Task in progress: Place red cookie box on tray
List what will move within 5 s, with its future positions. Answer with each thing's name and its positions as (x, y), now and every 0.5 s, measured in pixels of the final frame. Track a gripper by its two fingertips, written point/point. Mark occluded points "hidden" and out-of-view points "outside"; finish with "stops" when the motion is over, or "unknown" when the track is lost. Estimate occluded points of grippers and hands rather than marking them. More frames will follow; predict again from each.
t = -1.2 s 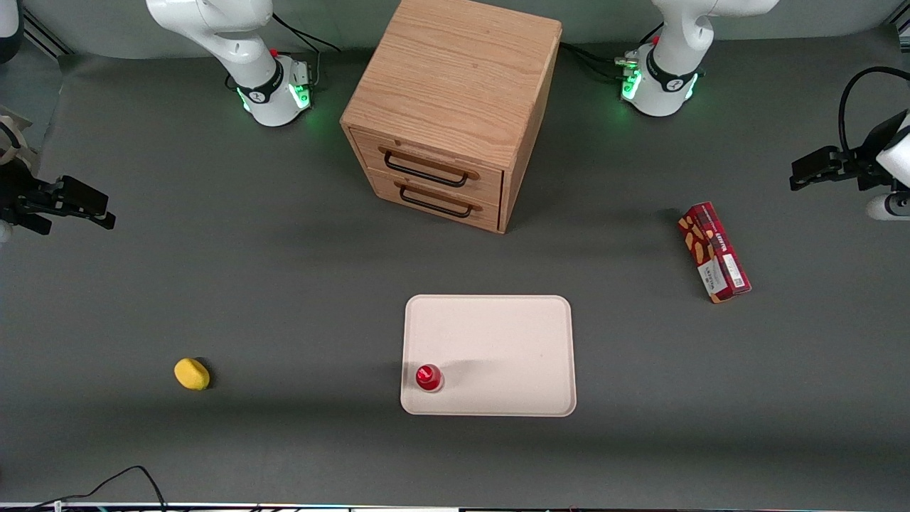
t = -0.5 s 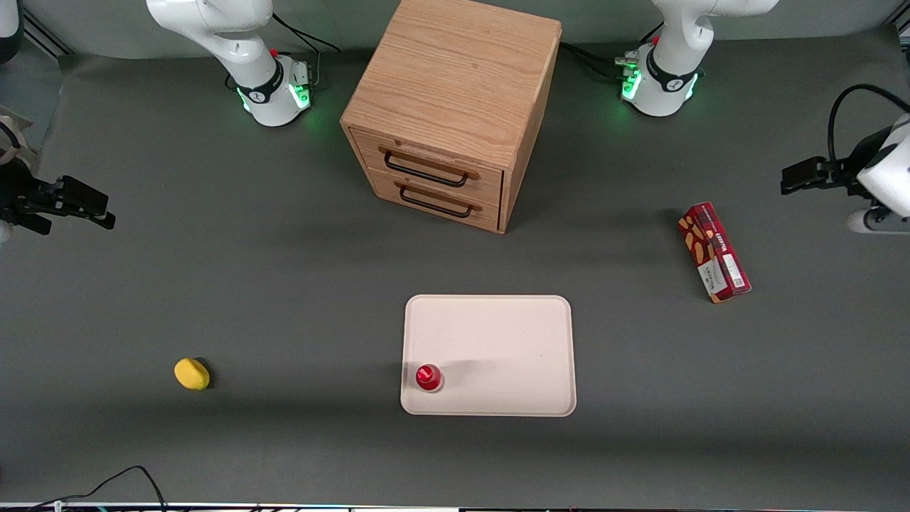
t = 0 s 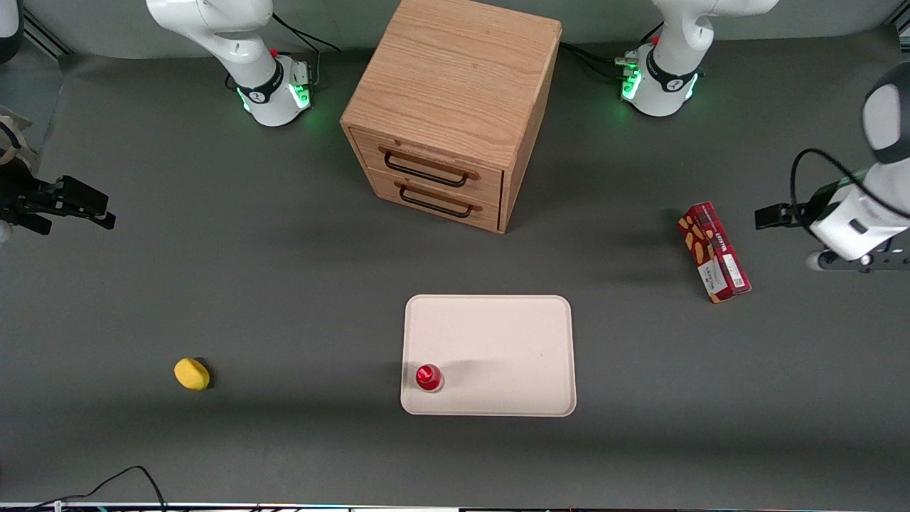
red cookie box: (715, 252) (715, 252) (715, 252) (715, 252) (712, 250) (715, 241) (695, 238) (605, 269) (546, 323) (540, 342) (537, 348)
gripper: (758, 225)/(810, 224) (719, 251)/(760, 248) (712, 273)/(749, 266) (705, 267)/(738, 260) (710, 264)/(722, 261) (708, 255)/(721, 253) (703, 246)/(718, 244) (598, 289)/(612, 285) (550, 342)/(563, 337) (541, 358)/(552, 354) (538, 363)/(549, 359)

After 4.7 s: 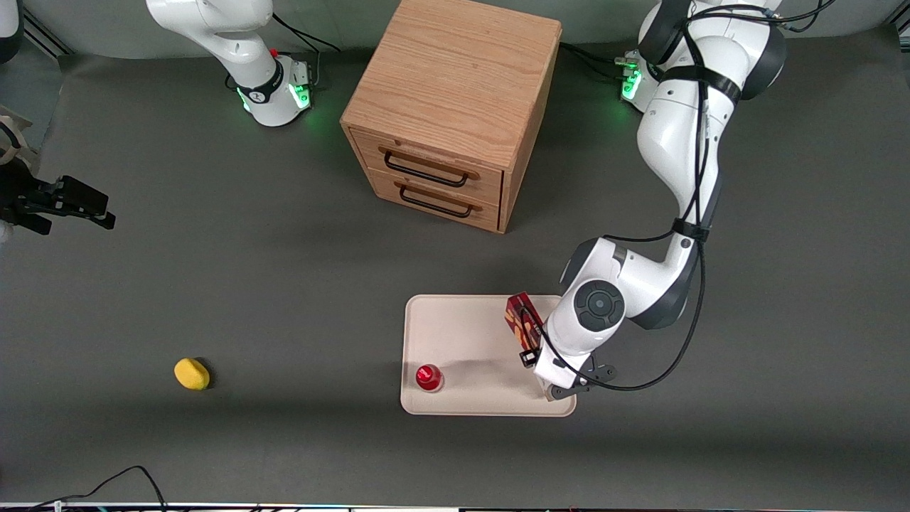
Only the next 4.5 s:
gripper: (539, 361)/(550, 356) (536, 365)/(548, 361) (526, 369)/(561, 356) (524, 365)/(559, 350) (499, 330)/(538, 311) (545, 286)/(593, 269) (640, 220)/(700, 209) (752, 181)/(811, 178) (807, 181)/(871, 182) (826, 171)/(894, 173)

